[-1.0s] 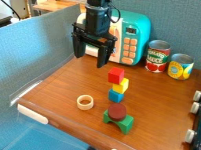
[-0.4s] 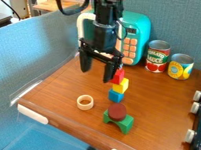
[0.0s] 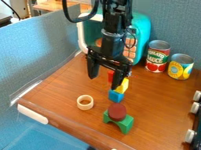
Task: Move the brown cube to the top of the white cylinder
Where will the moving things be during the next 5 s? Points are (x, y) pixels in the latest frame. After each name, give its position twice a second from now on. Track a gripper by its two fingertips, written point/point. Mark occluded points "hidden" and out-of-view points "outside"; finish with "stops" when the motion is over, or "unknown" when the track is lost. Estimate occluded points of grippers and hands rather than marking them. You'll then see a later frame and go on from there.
brown disc: (117, 112) (117, 112) (117, 112) (117, 112) (119, 113) (116, 109) (104, 99) (87, 90) (88, 93) (88, 93) (84, 93)
black robot gripper: (93, 78)/(114, 89) (99, 85)/(121, 97) (106, 93)/(126, 107) (107, 99)/(127, 112) (109, 107)/(128, 121) (106, 107)/(125, 118) (95, 99)/(113, 106) (78, 90)/(96, 96) (79, 93)/(96, 99) (79, 93)/(96, 100) (76, 93)/(92, 100)

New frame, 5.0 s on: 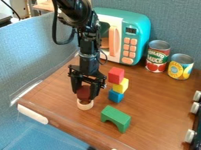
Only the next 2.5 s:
brown disc: (84, 93) (85, 97) stops
black robot gripper: (76, 93)/(92, 100) (77, 96)/(93, 103) (78, 97)/(93, 103) (76, 96)/(95, 102) (75, 86)/(95, 91) (68, 70)/(89, 75)

